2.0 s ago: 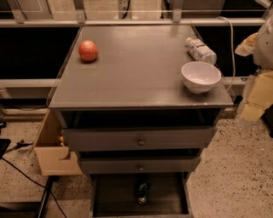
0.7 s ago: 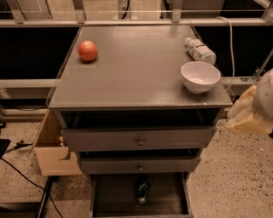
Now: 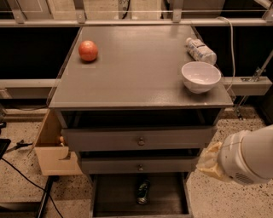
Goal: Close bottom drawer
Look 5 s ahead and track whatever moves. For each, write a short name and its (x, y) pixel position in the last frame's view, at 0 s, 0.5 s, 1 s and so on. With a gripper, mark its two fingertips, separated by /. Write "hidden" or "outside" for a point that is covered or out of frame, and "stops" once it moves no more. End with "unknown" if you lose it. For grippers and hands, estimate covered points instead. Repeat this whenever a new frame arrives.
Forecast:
robot gripper: (201, 154)/(197, 167) (200, 156)/(196, 168) (198, 170)/(194, 181) (198, 186)/(195, 195) (200, 199)/(198, 207) (203, 209)/(200, 216) (205, 215)/(203, 216) outside outside outside outside

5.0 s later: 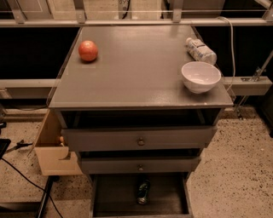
gray bottom drawer: (141, 198) (141, 198) (141, 198) (141, 198) (141, 198) (141, 198) (141, 197) (141, 195) (140, 193) (140, 191) (140, 189)
green can: (143, 192) (143, 192) (143, 192) (143, 192) (143, 192) (143, 192) (143, 189) (142, 185) (142, 181) (142, 177) (142, 174)
robot gripper: outside outside outside outside outside outside outside outside (161, 211)/(158, 214) (159, 206)/(156, 210) (157, 202)/(155, 206)

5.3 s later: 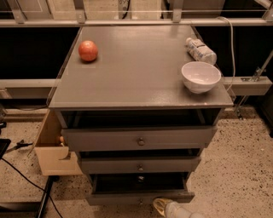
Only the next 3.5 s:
gray bottom drawer: (140, 188) (140, 184) (140, 182) stops
robot gripper: (156, 199)/(154, 203) (153, 191)/(151, 194) (151, 186)/(149, 188) (151, 183)/(148, 186) (152, 185)/(150, 187) (156, 192)/(154, 197) (161, 198)/(159, 204) (163, 201)/(162, 207)

